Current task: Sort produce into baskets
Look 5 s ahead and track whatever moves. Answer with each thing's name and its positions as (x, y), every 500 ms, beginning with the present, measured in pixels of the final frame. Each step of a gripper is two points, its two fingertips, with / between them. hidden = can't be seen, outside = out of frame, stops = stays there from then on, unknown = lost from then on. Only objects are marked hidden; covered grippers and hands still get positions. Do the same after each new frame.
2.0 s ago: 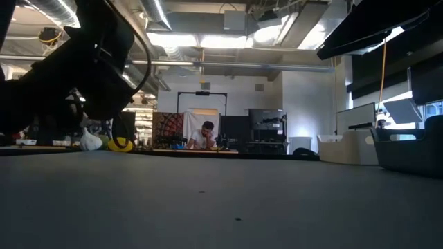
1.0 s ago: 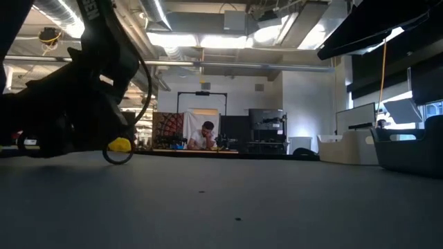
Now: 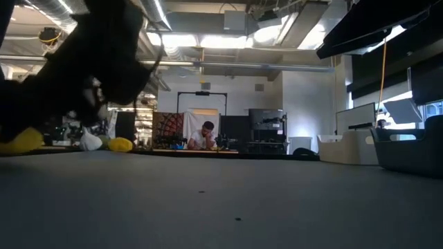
yellow lemon: (20, 140) (118, 120) (222, 70) (270, 8) (287, 10) (287, 8) (290, 8) (314, 12) (364, 53) (397, 82) (416, 109)
robot's left gripper: (21, 134)/(3, 140) (120, 118)/(117, 118) (220, 74)/(222, 62) (267, 11)/outside (283, 10)/outside (282, 10)/outside (280, 12)/outside (240, 56)/(245, 41) (231, 73)/(237, 60) (235, 69)/(241, 55) (235, 69)/(241, 55)
robot's right gripper: (326, 44)/(320, 56) (325, 43)/(319, 56) (324, 42)/(319, 55) (302, 26)/(302, 42) (283, 15)/(285, 34) (280, 18)/(281, 27) (282, 22)/(282, 30) (307, 20)/(305, 27) (367, 69)/(366, 71) (403, 89)/(403, 89) (436, 128)/(437, 125)

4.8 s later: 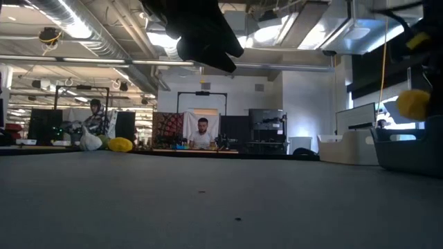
yellow lemon: (415, 105) (417, 116) (418, 117) hidden hidden hidden hidden hidden hidden hidden hidden
robot's left gripper: (235, 69)/(241, 55) (237, 67)/(244, 53) (237, 67)/(243, 53) (237, 68)/(243, 53) (235, 59)/(238, 42) (145, 50)/(131, 17) outside outside outside outside outside
robot's right gripper: (431, 121)/(431, 119) (435, 133)/(435, 130) (437, 135)/(437, 131) (430, 125)/(429, 123) (353, 40)/(343, 58) (328, 44)/(315, 61) (333, 47)/(313, 64) (333, 46)/(313, 63) (332, 46)/(313, 63) (332, 46)/(313, 63) (329, 47)/(311, 63)

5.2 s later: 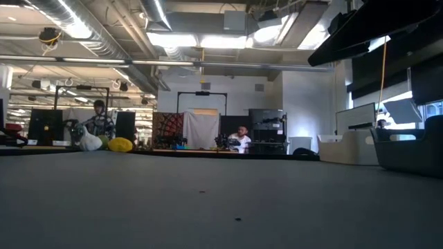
white garlic bulb: hidden hidden (96, 47) (230, 11) (260, 2) (269, 3) (270, 3) (272, 1) (272, 1) (275, 6) (291, 33)
robot's left gripper: outside outside (101, 57)/(96, 40) (231, 16)/outside outside outside outside outside outside (199, 34)/(208, 19) (191, 64)/(201, 54)
robot's right gripper: (329, 47)/(311, 63) (329, 48)/(312, 64) (320, 42)/(306, 58) outside/(285, 17) outside outside outside/(273, 1) outside outside outside (283, 27)/(285, 26)

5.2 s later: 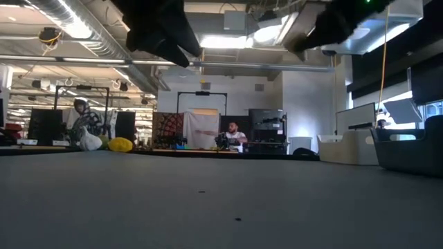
white garlic bulb: (297, 44) (319, 85) (336, 120) (341, 136) hidden hidden hidden hidden hidden hidden hidden
robot's left gripper: (189, 66)/(200, 56) (189, 66)/(200, 56) (189, 67)/(201, 56) (189, 67)/(201, 56) (189, 67)/(201, 57) (193, 64)/(204, 54) (202, 55)/(212, 44) (222, 27)/(230, 7) (179, 15)/outside outside outside
robot's right gripper: (296, 49)/(298, 48) (319, 94)/(322, 92) (335, 121)/(339, 120) (345, 142)/(348, 140) (345, 141)/(353, 136) (305, 101)/(310, 105) (294, 56)/(289, 68) (339, 15)/(319, 36) (342, 11)/(322, 33) stops

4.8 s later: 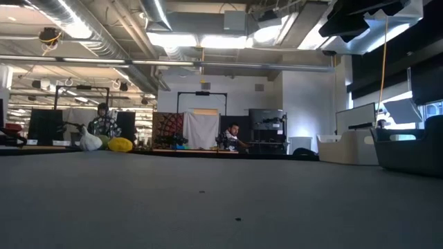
dark green produce: hidden hidden hidden hidden hidden hidden hidden (186, 9) (254, 1) hidden hidden
robot's left gripper: outside outside outside outside outside outside (6, 62)/outside (220, 1)/outside outside outside outside
robot's right gripper: (341, 12)/(322, 34) (344, 17)/(324, 37) (341, 24)/(323, 42) (341, 24)/(324, 43) (343, 28)/(325, 46) (405, 42)/(375, 67) outside outside/(370, 33) (329, 15)/(312, 40) outside/(284, 9) outside/(280, 2)

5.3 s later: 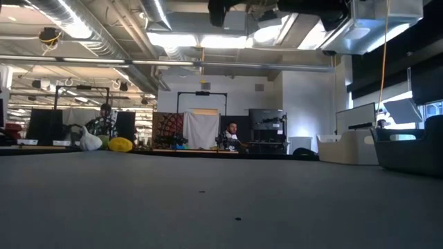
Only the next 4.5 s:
dark green produce: (263, 0) (329, 3) (395, 3) hidden hidden hidden hidden hidden hidden hidden
robot's left gripper: outside (265, 0)/outside (251, 26)/outside (251, 24)/outside (251, 24)/outside (251, 24)/outside (251, 24)/outside (251, 24)/outside (247, 18)/outside (253, 14)/outside
robot's right gripper: outside/(281, 2) outside/(302, 7) outside/(438, 27) outside outside outside outside outside outside outside

